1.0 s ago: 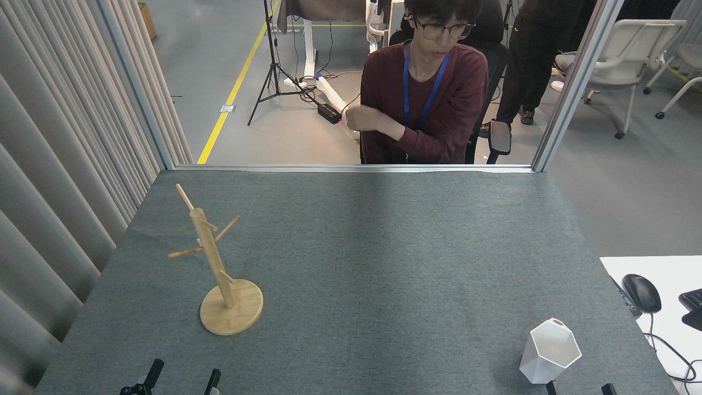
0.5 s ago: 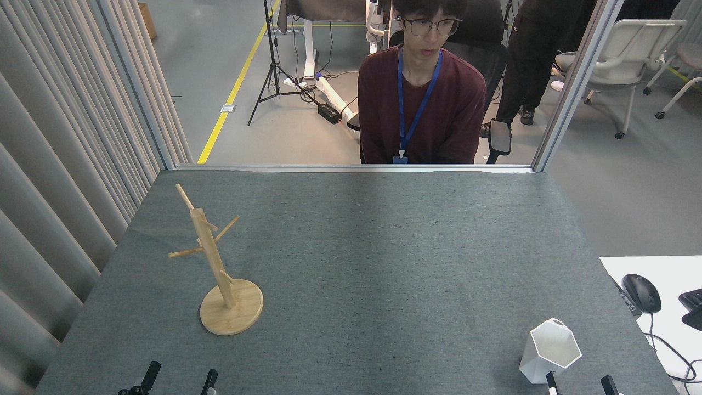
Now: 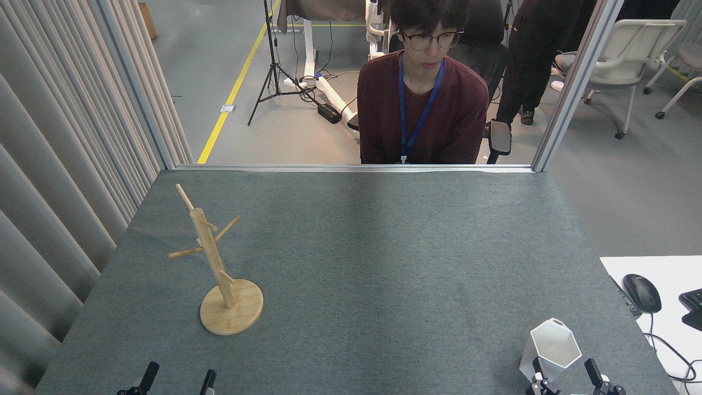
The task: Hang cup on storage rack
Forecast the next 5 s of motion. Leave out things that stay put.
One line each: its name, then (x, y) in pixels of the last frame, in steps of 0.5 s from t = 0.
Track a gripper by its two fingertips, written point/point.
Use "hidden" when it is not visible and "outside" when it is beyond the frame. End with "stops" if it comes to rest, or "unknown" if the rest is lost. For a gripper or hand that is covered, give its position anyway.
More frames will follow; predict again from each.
white hexagonal cup: (550, 351) (547, 350) (544, 347) (552, 315) (455, 288) (378, 303) (364, 318) (356, 323) (339, 332) stops
robot's left gripper: (158, 361)/(210, 367) (157, 362)/(209, 368) (157, 362)/(209, 368) (187, 360)/(237, 370) (320, 345)/(362, 373) (327, 344)/(367, 373) (325, 333)/(366, 362) (331, 324)/(372, 354) (333, 322)/(374, 352) (351, 323)/(365, 333) (351, 324)/(365, 335)
robot's right gripper: (585, 359)/(537, 359) (568, 350)/(525, 351) (559, 346)/(529, 347) (563, 318)/(532, 321) (465, 292)/(434, 301) (381, 301)/(350, 317) (380, 319)/(349, 337) (376, 321)/(345, 339) (355, 332)/(323, 354) (357, 335)/(321, 359) (387, 305)/(335, 337)

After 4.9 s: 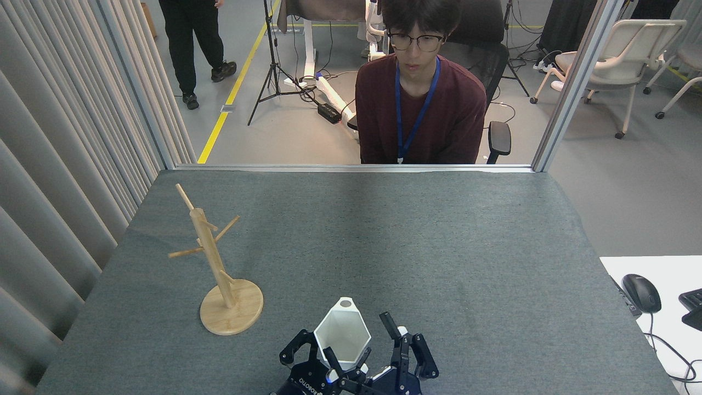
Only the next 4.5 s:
white hexagonal cup: (342, 335) (297, 330) (176, 316) (151, 301) (152, 292) (165, 286) (176, 279) (188, 275) (194, 278) (196, 279)
robot's left gripper: (351, 324)/(365, 335) (317, 318)/(332, 327) (151, 309)/(167, 310) (127, 288)/(145, 290) (144, 280)/(162, 284) (156, 268)/(174, 273) (172, 263)/(189, 269) (171, 258)/(216, 275) (172, 268)/(217, 285) (141, 321)/(195, 330)
robot's right gripper: (379, 312)/(327, 346) (534, 323)/(483, 320) (561, 357)/(508, 355) (559, 356)/(507, 355) (558, 356)/(506, 354) (556, 358)/(504, 356) (555, 359)/(504, 357) stops

